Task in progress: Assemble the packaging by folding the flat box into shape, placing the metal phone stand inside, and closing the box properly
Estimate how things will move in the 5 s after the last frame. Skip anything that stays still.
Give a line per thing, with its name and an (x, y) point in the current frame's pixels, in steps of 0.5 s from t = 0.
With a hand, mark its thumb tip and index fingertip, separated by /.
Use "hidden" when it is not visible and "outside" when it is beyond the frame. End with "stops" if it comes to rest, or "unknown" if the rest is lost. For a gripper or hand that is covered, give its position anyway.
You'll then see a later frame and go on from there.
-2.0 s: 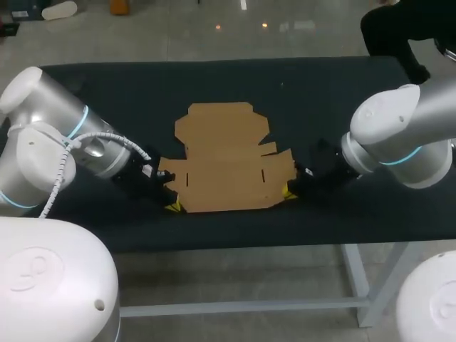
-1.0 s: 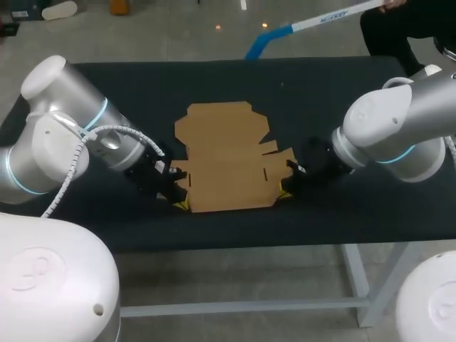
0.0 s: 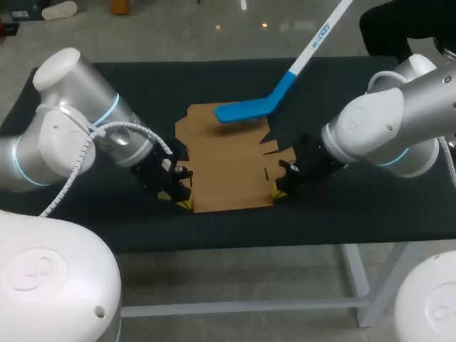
blue and white hockey stick: (288, 73) (277, 90) (267, 96) (260, 73) (255, 31) (303, 1) (361, 3) (375, 2) (374, 2) (374, 1) (378, 1)
human hand: outside (339, 8)/(353, 12) (330, 14)/(346, 14) (331, 10)/(342, 12) (341, 1)/(342, 9) (360, 2)/(361, 9) (366, 3)/(369, 9) (367, 3)/(371, 9) (365, 2)/(371, 9) (365, 2)/(371, 8) (369, 2)/(374, 7)
robot's left gripper: (187, 202) (190, 201) (194, 202) (197, 203) (200, 204) (200, 204) (201, 204) (202, 205) (202, 201) (192, 190) (182, 182)
robot's right gripper: (278, 193) (277, 193) (275, 193) (272, 193) (270, 195) (268, 198) (268, 200) (268, 201) (263, 196) (272, 188) (279, 180)

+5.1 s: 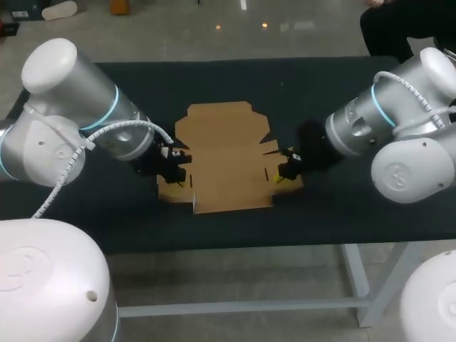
flat cardboard box: (228, 160) (228, 160) (228, 160) (228, 160) (228, 160) (236, 164) (248, 170) (259, 176) stops
blue and white hockey stick: (378, 1) (378, 1) (378, 1) hidden (239, 21) (248, 43) (255, 60) hidden hidden hidden hidden
human hand: (370, 1)/(375, 6) (370, 2)/(375, 7) (369, 2)/(375, 7) outside outside outside (326, 3)/(338, 10) outside outside outside outside
robot's left gripper: (181, 181) (171, 173) (162, 164) (155, 155) (147, 143) (143, 133) (141, 127) (147, 129) (147, 132) (147, 127) (149, 128)
robot's right gripper: (281, 178) (294, 170) (306, 159) (314, 150) (322, 137) (323, 128) (325, 120) (322, 126) (326, 126) (327, 125) (333, 123)

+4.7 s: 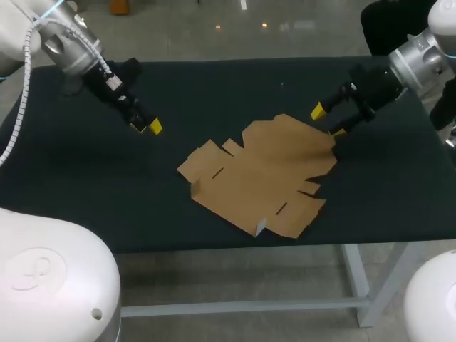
flat cardboard box: (259, 176) (259, 176) (259, 176) (259, 176) (259, 176) (259, 176) (259, 176) (255, 175) (245, 161) (240, 156) (237, 157)
robot's left gripper: (147, 127) (152, 128) (163, 130) (174, 138) (183, 145) (188, 149) (193, 153) (192, 148) (181, 142) (167, 144) (163, 142)
robot's right gripper: (327, 124) (337, 125) (342, 128) stops

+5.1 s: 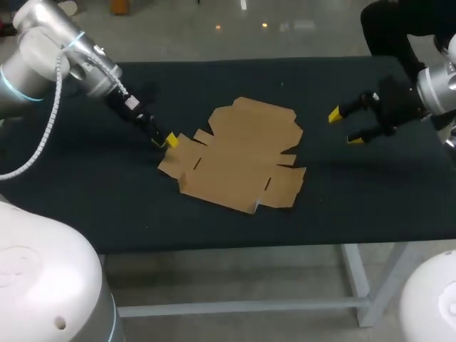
robot's left gripper: (165, 141) (173, 141) (178, 145) (177, 145) (169, 150) (169, 155) (165, 161) (165, 163) (164, 156) (167, 156) (169, 161)

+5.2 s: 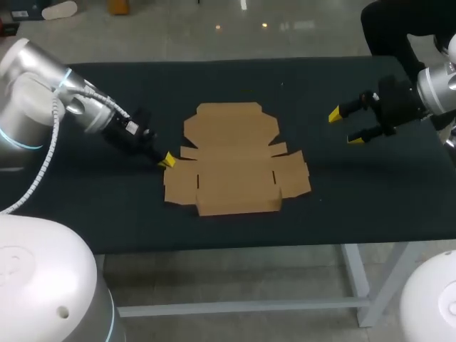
robot's left gripper: (168, 162) (167, 164) (165, 161) (150, 145) (139, 133) (135, 133) (134, 132) (138, 136) (140, 133) (146, 134) (156, 142)
robot's right gripper: (345, 130) (345, 130) (345, 130) (345, 130) (345, 130) (345, 130) (341, 122) (326, 121) (325, 121) (315, 125) (307, 133)

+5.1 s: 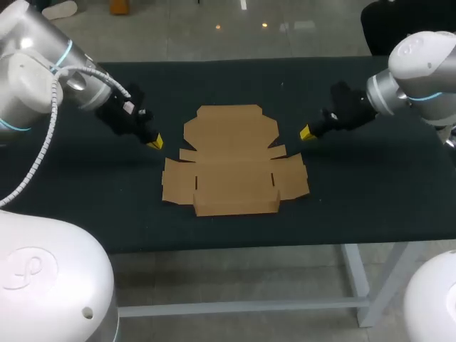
robot's left gripper: (157, 143) (159, 146) (161, 148) (164, 150) (168, 150) (172, 152) (175, 154) (178, 153) (179, 153) (180, 153) (184, 152)
robot's right gripper: (307, 136) (304, 144) (299, 147) (293, 151) (295, 153) (294, 153) (292, 154) (291, 152) (289, 151) (286, 152) (282, 148)

